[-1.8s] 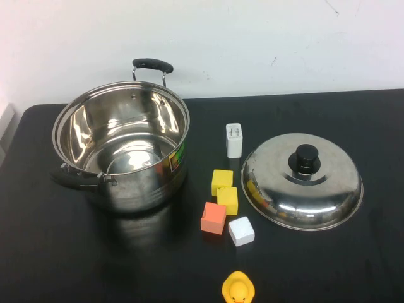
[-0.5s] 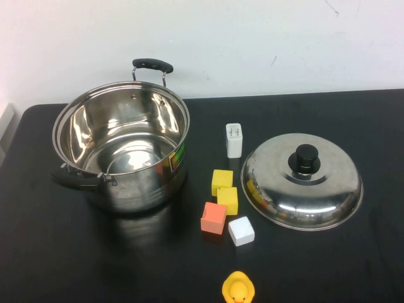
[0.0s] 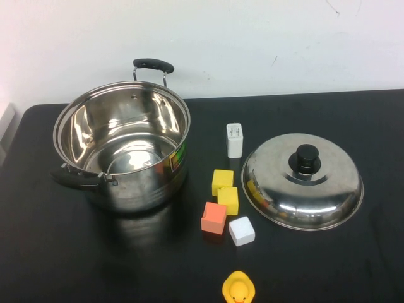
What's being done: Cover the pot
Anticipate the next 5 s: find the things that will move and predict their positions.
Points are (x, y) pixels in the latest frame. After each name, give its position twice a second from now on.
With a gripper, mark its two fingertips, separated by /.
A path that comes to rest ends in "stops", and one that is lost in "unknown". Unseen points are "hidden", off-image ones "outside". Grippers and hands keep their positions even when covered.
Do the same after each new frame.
steel pot lid with black knob: (302, 181) (302, 181) (302, 181) (302, 181) (303, 181) (304, 180) (305, 180) (309, 137) (219, 91) (129, 98) (120, 119)
robot's right gripper: outside outside outside (395, 97)/outside (334, 119)/(360, 110) (309, 135)/(334, 126) (297, 160)/(318, 151) (311, 108)/(329, 100) (204, 37)/(221, 26) (100, 64)/(116, 54) (103, 92)/(119, 83)

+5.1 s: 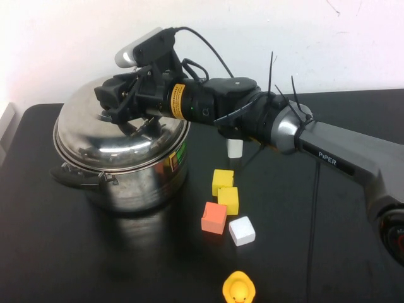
robot's right gripper: (104, 93)/(119, 83) (102, 93)/(119, 83) (92, 53)/(108, 43) (131, 1)/(131, 1) (294, 66)/(295, 66) outside outside outside outside outside outside

